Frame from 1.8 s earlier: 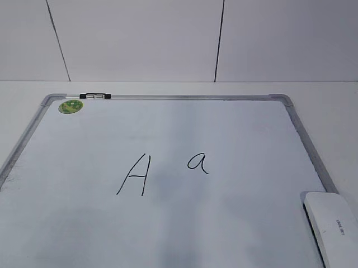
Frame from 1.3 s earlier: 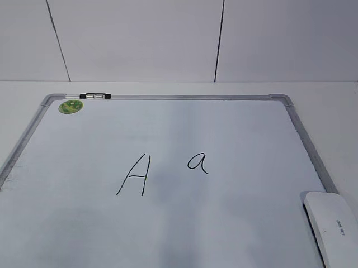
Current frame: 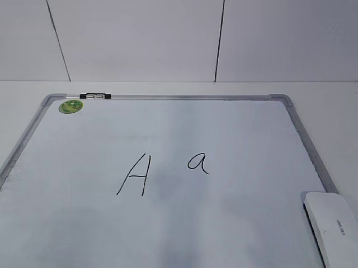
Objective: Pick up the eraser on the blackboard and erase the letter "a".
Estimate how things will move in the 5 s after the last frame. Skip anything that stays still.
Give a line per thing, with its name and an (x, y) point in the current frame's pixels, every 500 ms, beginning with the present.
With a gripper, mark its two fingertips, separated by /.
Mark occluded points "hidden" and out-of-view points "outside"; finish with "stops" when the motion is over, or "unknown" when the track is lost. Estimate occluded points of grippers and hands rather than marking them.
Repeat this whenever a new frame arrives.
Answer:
robot's right gripper: outside outside outside outside outside outside (343, 213)/outside (341, 233)/outside (330, 244)/outside (325, 244)/outside (326, 240)/outside

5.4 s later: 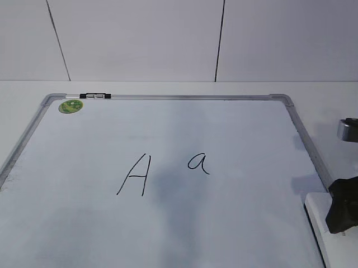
robot's right gripper: (333, 230)/outside (328, 225)/outside (328, 231)/outside (322, 232)/outside (321, 231)/outside (326, 230)/outside (324, 227)/outside (331, 235)/outside (325, 238)/outside (316, 229)/outside (317, 227)/outside

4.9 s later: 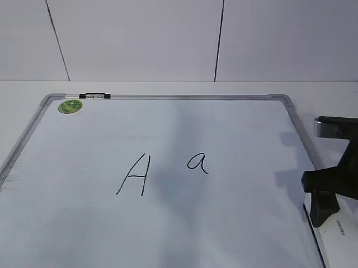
white board eraser: (340, 236) (340, 236) (340, 236) (340, 236) (340, 236) (340, 236) (340, 236) (340, 236) (339, 226) (338, 207) (335, 207)
robot's right gripper: (317, 225)/outside (316, 226)/outside (312, 221)/(357, 222) (313, 230)/(356, 230) (316, 230)/(355, 230) (317, 229)/(355, 229) (317, 229)/(354, 229) (317, 229)/(354, 229) (319, 227)/(356, 226) (316, 197)/(355, 197) (310, 195)/(349, 196)

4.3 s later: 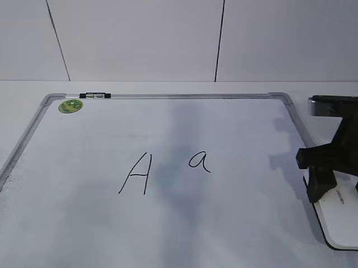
white board eraser: (339, 207) (336, 207) (333, 207) (332, 207) (331, 207) (331, 206) (330, 205) (328, 205) (285, 171) (245, 152) (230, 166)
robot's left gripper: outside outside outside outside/(12, 138) (8, 155)/(21, 154) (8, 159)/(21, 159) (10, 161)/(22, 161) (17, 161)/(17, 161) stops
robot's right gripper: (315, 201)/(354, 201) (310, 194)/(349, 195) (311, 198)/(350, 199) (306, 200)/(344, 200) (306, 200)/(344, 200) (306, 199)/(343, 198) (306, 199)/(343, 198) (303, 198)/(340, 198) (265, 166)/(297, 165) (218, 145)/(246, 138) (210, 164)/(237, 155)

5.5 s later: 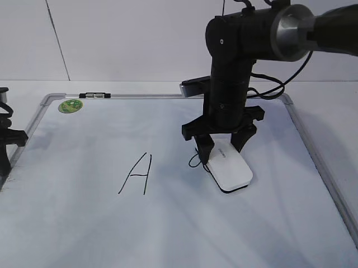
white board eraser: (224, 164) (221, 165) (204, 175) (212, 168) (220, 163) (225, 150) (229, 130) (236, 111) (288, 114) (325, 122) (323, 139)
robot's right gripper: (203, 161)/(229, 153) (200, 163)/(226, 154) (182, 174)/(208, 163) (187, 170)/(213, 160) (205, 158)/(231, 152) (198, 161)/(224, 154) (196, 129)/(224, 122) (213, 101)/(244, 94) (266, 88)/(300, 83) (305, 113)/(342, 109) (297, 135)/(332, 131)

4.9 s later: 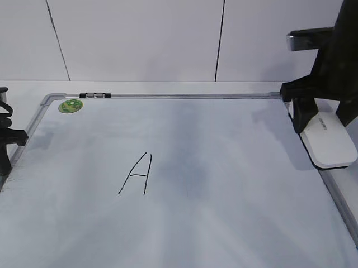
white board eraser: (323, 135) (322, 152) (314, 153) (305, 154) (302, 155) stops
robot's left gripper: (17, 161)/(19, 161) (18, 161)/(20, 161) (18, 161)/(20, 161) (18, 161)/(20, 161) (17, 161)/(21, 161) (18, 161)/(21, 161) (17, 161)/(21, 161) (17, 161)/(21, 161) (16, 161)/(23, 161) (3, 157)/(19, 157) outside
robot's right gripper: (300, 127)/(335, 123) (301, 145)/(334, 144) (283, 143)/(314, 143) (282, 149)/(312, 149) (282, 149)/(312, 149) (283, 151)/(314, 150) (282, 152)/(316, 151) (281, 144)/(317, 142) (286, 115)/(321, 114) (284, 114)/(318, 114) (299, 76)/(335, 77)

